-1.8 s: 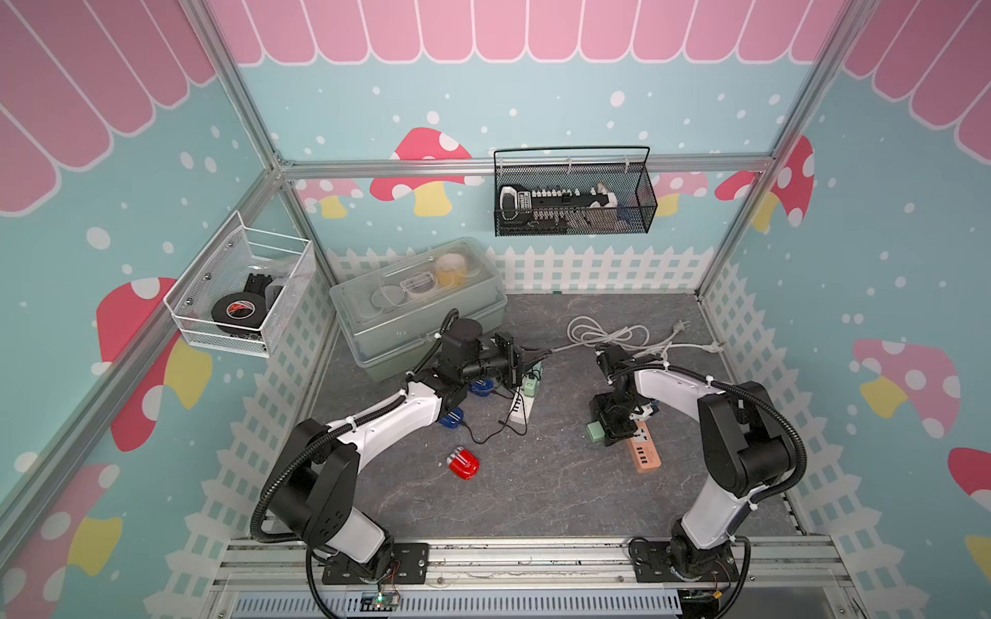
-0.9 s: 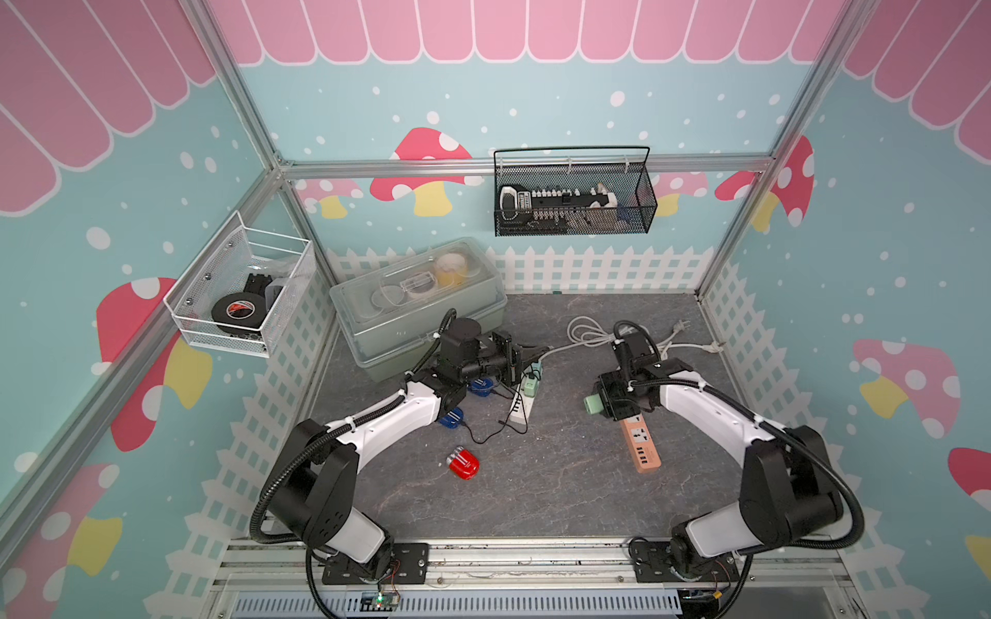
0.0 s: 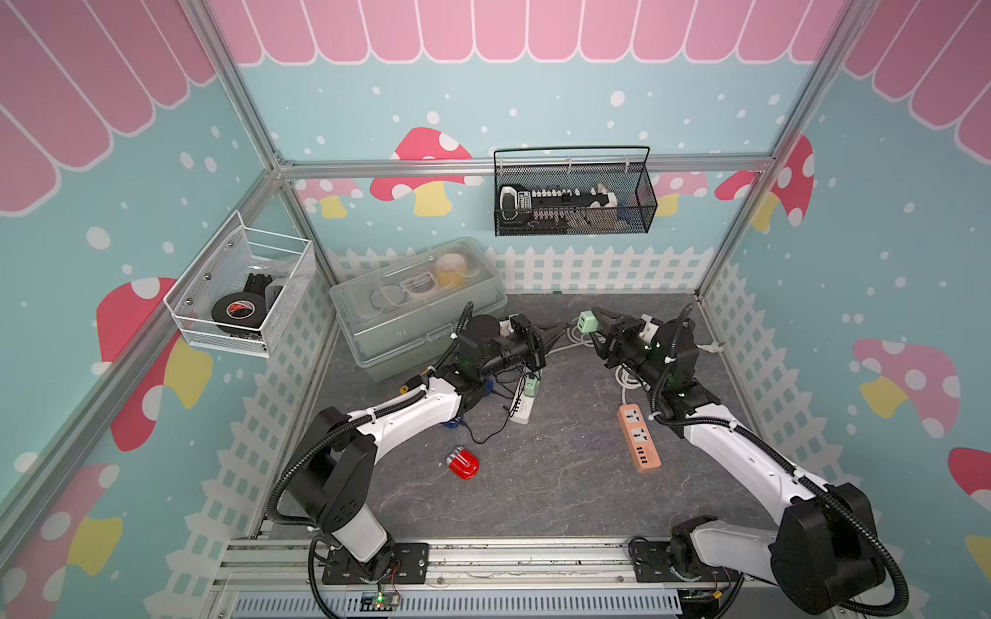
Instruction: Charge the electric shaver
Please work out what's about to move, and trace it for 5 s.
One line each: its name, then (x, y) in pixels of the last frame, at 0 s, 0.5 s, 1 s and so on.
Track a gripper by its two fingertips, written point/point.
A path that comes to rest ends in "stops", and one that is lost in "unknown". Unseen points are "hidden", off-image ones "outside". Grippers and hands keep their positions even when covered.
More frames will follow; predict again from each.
robot's right gripper: (593, 310)/(589, 323) (590, 318)/(586, 331) (590, 321)/(587, 334) (606, 325)/(603, 336) (608, 308)/(603, 318) (609, 296)/(603, 305) (609, 299)/(603, 308) (596, 295)/(589, 304) (591, 297)/(584, 306) stops

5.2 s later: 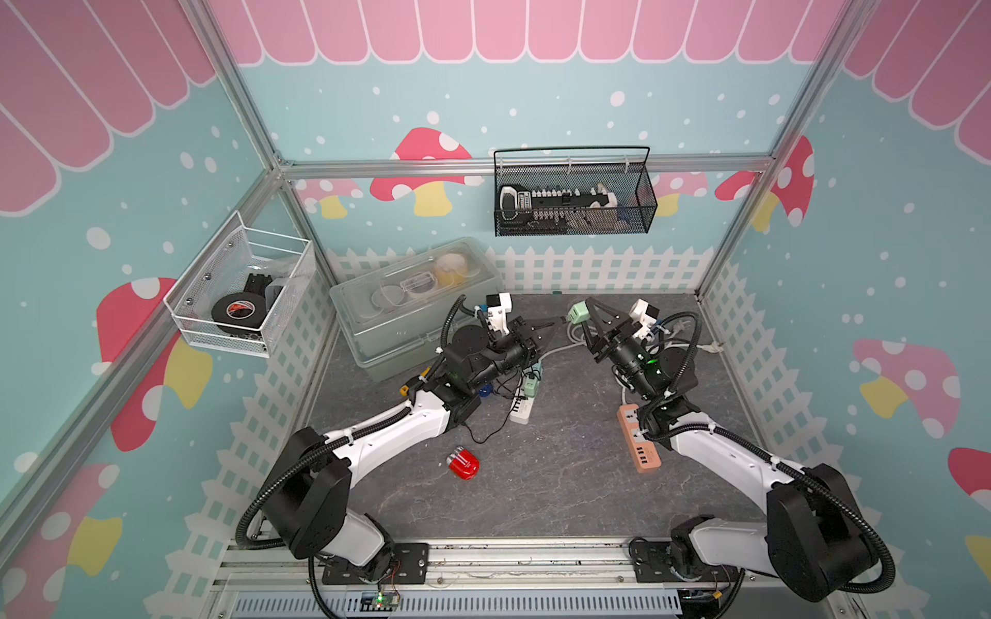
green plug adapter: (578, 313) (574, 314) (574, 311) (585, 313) (596, 343) (592, 357) (588, 362) (589, 364) (591, 365) (588, 364) (585, 371)
robot's left gripper: (561, 322)/(561, 322) (561, 323)/(561, 322) (561, 316)/(561, 316) (564, 319)/(566, 314) (532, 345)/(549, 337) (558, 364)/(581, 366) (578, 364)/(591, 366) (584, 366)/(591, 367) (586, 365)/(594, 365) (587, 365)/(594, 366) (576, 372)/(583, 370)
robot's right gripper: (587, 301)/(581, 310) (582, 303)/(576, 312) (580, 297)/(574, 306) (581, 301)/(576, 312) (599, 330)/(599, 344) (590, 352)/(590, 368) (588, 351)/(588, 368) (590, 354)/(589, 370) (591, 354)/(590, 370) (594, 352)/(593, 374) (651, 395)/(666, 423)

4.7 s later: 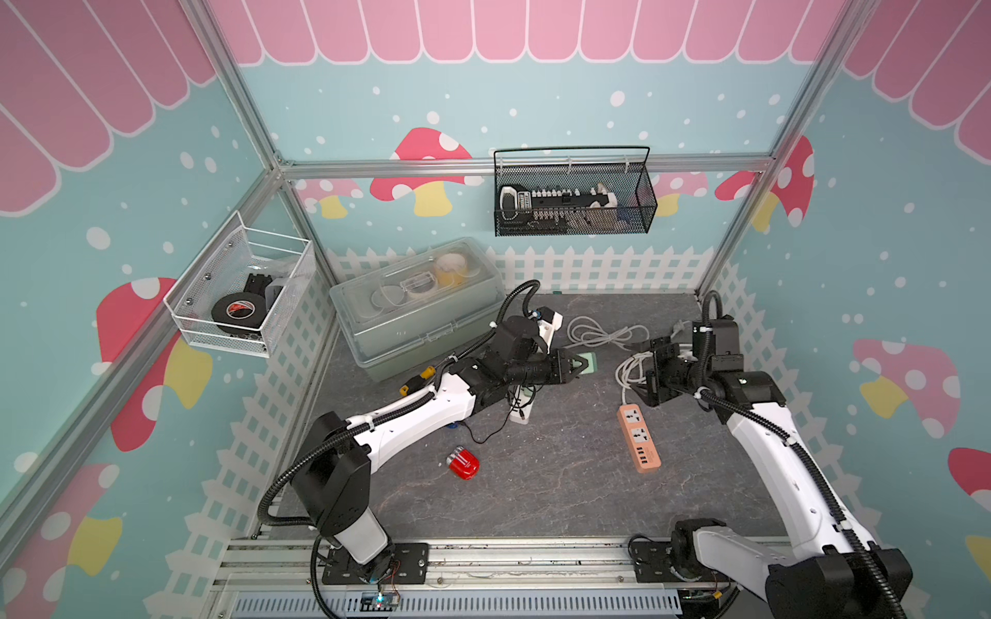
green plug adapter: (585, 364) (584, 377) (583, 389) (572, 393) (544, 414) hidden hidden (566, 441) (568, 440) (559, 434) (554, 429)
orange power strip: (639, 438) (634, 437) (629, 437) (589, 441) (569, 444) (567, 444) (567, 444) (567, 444) (565, 443) (559, 438) (554, 433)
robot's left gripper: (579, 365)/(586, 364) (581, 381)/(588, 380) (580, 396)/(588, 395) (569, 392)/(576, 390) (543, 412)/(551, 412) (481, 384)/(490, 386) (536, 406)/(544, 410) (567, 435)/(575, 439) (569, 435)/(577, 439) (561, 432)/(569, 436) (556, 423)/(563, 427)
robot's right gripper: (626, 347)/(630, 383) (651, 410)/(669, 437) (621, 391)/(644, 420) (593, 413)/(606, 425) (583, 403)/(607, 427) (625, 402)/(656, 427) (627, 404)/(660, 426) (648, 404)/(680, 431) (642, 411)/(672, 434) (640, 413)/(670, 436) (626, 417)/(652, 437)

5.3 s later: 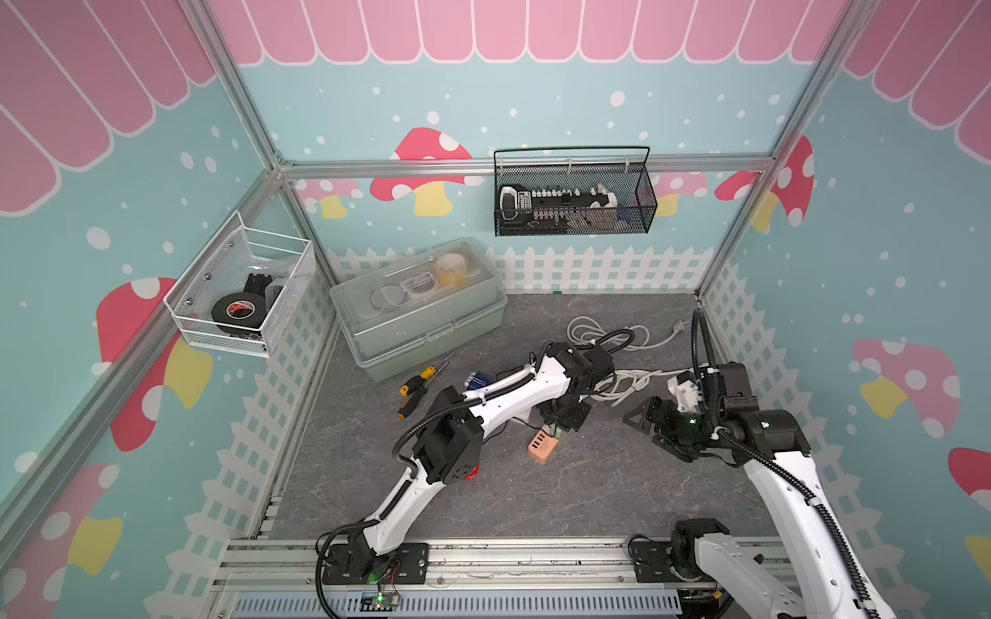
black charging cable: (502, 424) (502, 424) (502, 424) (502, 424) (502, 424) (502, 422) (507, 410) (511, 401) stops
robot's left gripper: (556, 423)/(563, 428) (555, 410)/(577, 420) (491, 370)/(510, 364) (424, 411)/(433, 398) (423, 407)/(431, 394) (426, 406)/(433, 395) (463, 393)/(473, 380) (501, 387)/(510, 383) (499, 397)/(510, 397) (508, 394)/(510, 394) (516, 397)/(516, 397)
robot's right gripper: (625, 419)/(651, 439) (625, 419)/(653, 438) (583, 394)/(607, 393) (491, 402)/(509, 391) (491, 414)/(505, 404) (495, 415)/(496, 414) (515, 381)/(516, 381) (539, 381)/(540, 381) (539, 383)/(540, 383) (539, 385)/(539, 385) (537, 379)/(547, 384)

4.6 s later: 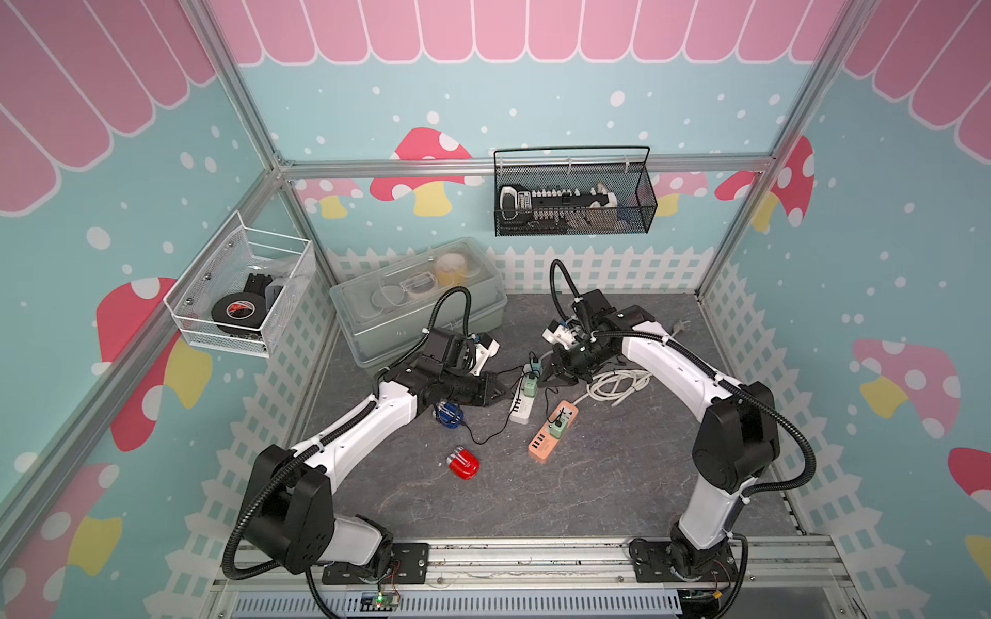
robot's left gripper: (509, 394)/(510, 394) (522, 395)/(522, 395) (533, 378)/(534, 378) (536, 380)/(536, 380) (537, 377)/(538, 377) (534, 372)/(538, 369) (531, 365)/(535, 361) (533, 359)/(534, 358) (535, 363)/(536, 362) stops
robot's right gripper: (539, 385)/(539, 385) (537, 370)/(551, 377) (546, 364)/(558, 377) (539, 349)/(542, 363) (537, 362)/(539, 369) (539, 363)/(539, 363) (542, 350)/(542, 350) stops

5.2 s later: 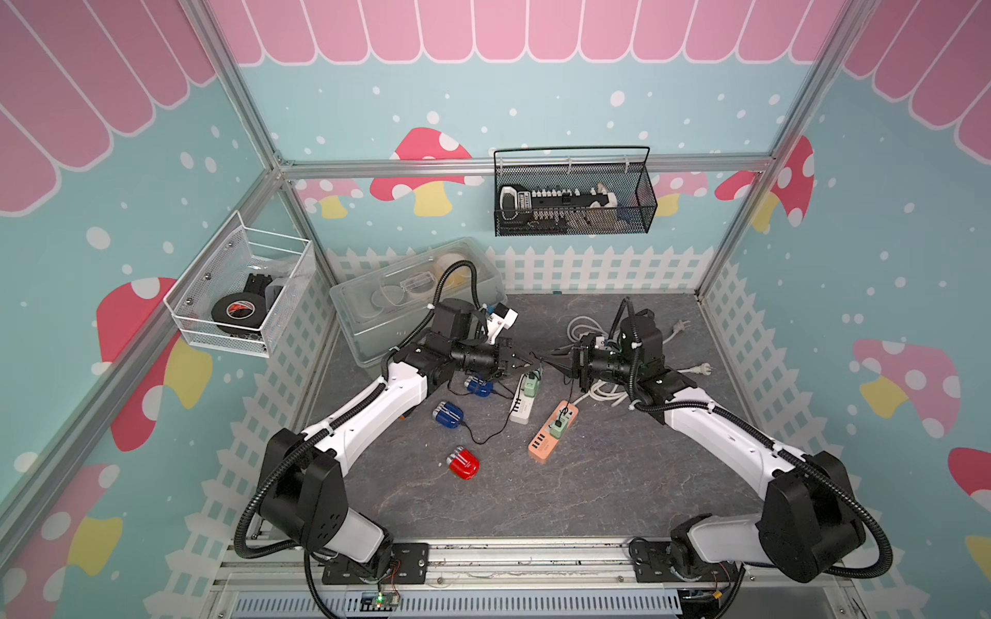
robot's left gripper: (538, 366)/(538, 365) (537, 353)/(538, 352) (538, 350)/(538, 350) (540, 349)/(540, 349) (542, 350)/(542, 349) (543, 350)/(543, 349) (539, 345)/(539, 341) (541, 346)/(542, 342) (544, 346)/(544, 345) (543, 354)/(543, 353) (543, 356)/(543, 355)

